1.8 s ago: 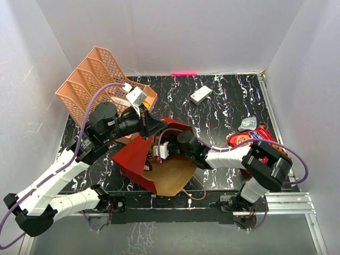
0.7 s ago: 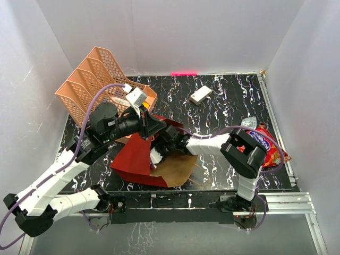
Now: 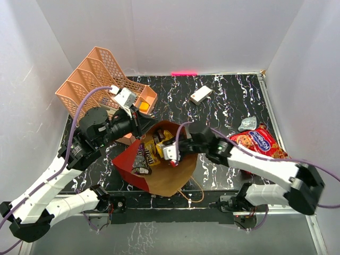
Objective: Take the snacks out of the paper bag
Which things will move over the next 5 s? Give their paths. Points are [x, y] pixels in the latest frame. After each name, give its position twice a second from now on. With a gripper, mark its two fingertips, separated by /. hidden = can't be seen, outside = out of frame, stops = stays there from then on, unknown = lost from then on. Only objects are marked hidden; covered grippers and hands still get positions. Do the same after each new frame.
small yellow snack packet: [164, 142] [195, 107] [237, 98] [237, 112] [236, 116] stops
robot's left gripper: [158, 119]/[158, 120] [157, 119]/[158, 120] [156, 120]/[157, 120] [157, 121]/[158, 121] [159, 122]/[159, 123] [167, 130]/[167, 130] [166, 132]/[167, 132] [168, 133]/[168, 134] stops
robot's right gripper: [163, 149]/[162, 143] [189, 113]/[193, 108] [227, 90]/[232, 89] [239, 106]/[242, 108] [232, 115]/[240, 117] [220, 104]/[235, 104] [193, 134]/[202, 114] [189, 158]/[187, 139] [168, 174]/[159, 159] [160, 171]/[151, 158] [154, 166]/[145, 155]

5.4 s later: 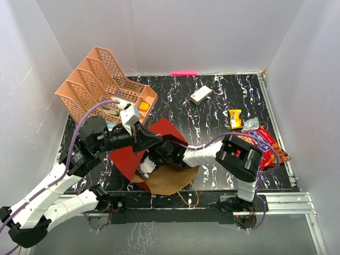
yellow M&M's packet: hidden hidden [160, 156] [192, 115] hidden hidden hidden hidden [250, 113] stops
robot's left gripper: [163, 138]/[163, 139] [160, 138]/[160, 139] [158, 134]/[159, 135] [155, 132]/[155, 132] [155, 132]/[155, 132] [157, 132]/[157, 132] stops
robot's right gripper: [152, 152]/[149, 147] [153, 150]/[152, 147] [160, 166]/[159, 163] [185, 125]/[187, 121] [227, 91]/[230, 90] [245, 104]/[247, 104] [242, 109]/[247, 109] [240, 86]/[254, 85] [194, 115]/[205, 100] [192, 154]/[192, 132] [170, 170]/[158, 156]

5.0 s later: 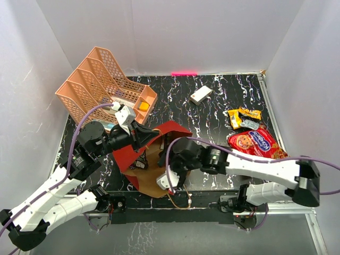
brown chocolate bar: [166, 141] hidden hidden hidden hidden hidden [181, 134] hidden hidden hidden hidden
robot's right gripper: [170, 169]/[159, 155] [171, 156]/[157, 148] [170, 147]/[156, 140] [167, 139]/[159, 134] [162, 137]/[158, 134] [156, 155]/[154, 150] [174, 144]/[175, 136] [205, 90]/[211, 86] [236, 99]/[241, 98] [243, 113]/[250, 113] [240, 103]/[255, 104]

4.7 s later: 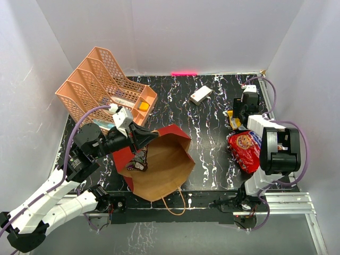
red paper bag: [155, 162] [155, 162] [155, 162] [151, 168] [150, 168] [150, 169] [150, 169] [151, 166] [152, 164] [154, 161] [153, 157]
brown and white snack wrapper: [137, 166] [137, 166] [137, 166] [134, 168] [133, 168] [133, 168] hidden hidden hidden [139, 168] [148, 155]
robot's left gripper: [158, 134]/[159, 134] [159, 134]/[159, 135] [158, 132]/[159, 132] [158, 130]/[158, 131] [157, 129]/[158, 130] [157, 129]/[158, 130] [157, 129]/[158, 129] [156, 129]/[157, 130] [155, 129]/[155, 129] [150, 123]/[151, 124] [150, 121]/[150, 122]
robot's right gripper: [238, 112]/[251, 113] [232, 98]/[247, 98] [202, 122]/[214, 113] [184, 143]/[187, 122] [147, 192]/[141, 171] [140, 182]/[141, 168] [133, 174]/[137, 163] [138, 172]/[143, 161] [140, 166]/[141, 163] [145, 167]/[146, 163] [154, 156]/[155, 152]

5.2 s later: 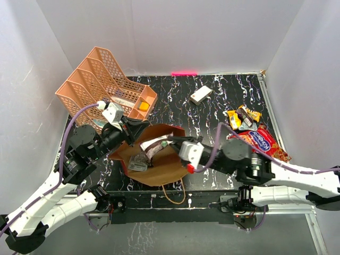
red paper bag: [151, 155] [155, 154] [155, 155] [156, 158] [157, 160] [153, 161] [165, 155] [158, 162] [167, 156] [165, 162] [163, 164]
brown and white snack wrapper: [156, 145] [186, 100] [230, 91] [236, 106] [240, 117] hidden [240, 117] stops
purple M&M's packet: [147, 155] [147, 154] [147, 154] [149, 156] [150, 158] [149, 155] [155, 154] [154, 155] [158, 151] stops
silver foil packet: [139, 163] [139, 162] [139, 162] [140, 163] [141, 164] [141, 162] [147, 160] [145, 163] [150, 157] [149, 157] [147, 158]
robot's left gripper: [149, 121]/[150, 122] [148, 121]/[149, 121] [150, 122]/[150, 123] [157, 128]/[157, 129] [157, 129]/[157, 129] [152, 116]/[153, 117] [163, 127]/[163, 128] [159, 120]/[160, 121] [161, 113]/[162, 115] [164, 130]/[164, 131] [161, 133]/[161, 134]
robot's right gripper: [166, 141]/[167, 137] [203, 93]/[206, 91] [237, 101]/[240, 101] [245, 118]/[247, 118] [240, 102]/[254, 104] [191, 105]/[200, 94] [180, 147]/[180, 128] [157, 187]/[153, 173] [160, 180]/[159, 167] [164, 184]/[162, 170] [167, 174]/[161, 159]

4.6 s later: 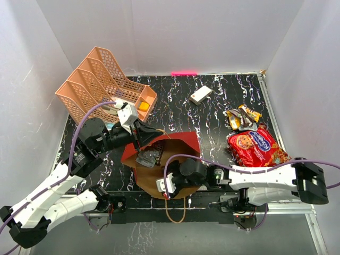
red paper bag: [163, 164] [163, 164] [162, 163] [162, 163] [162, 164] [160, 164] [161, 162] [160, 160] [158, 158] stops
robot's left gripper: [163, 131]/[163, 132] [160, 133]/[161, 134] [165, 134]/[165, 135] [165, 132]/[166, 133] [164, 132]/[165, 133] [162, 130]/[162, 130] [160, 130]/[160, 131] [162, 134]/[163, 135] [163, 136]/[163, 137] [155, 136]/[156, 137] [154, 133]/[154, 134]
robot's right gripper: [164, 183]/[161, 169] [166, 171]/[160, 156] [159, 167]/[155, 153] [157, 167]/[156, 151] [157, 178]/[153, 161] [143, 177]/[140, 160] [149, 170]/[147, 155] [146, 167]/[142, 151] [136, 156]/[135, 143] [138, 147]/[138, 143] [143, 151]/[143, 146]

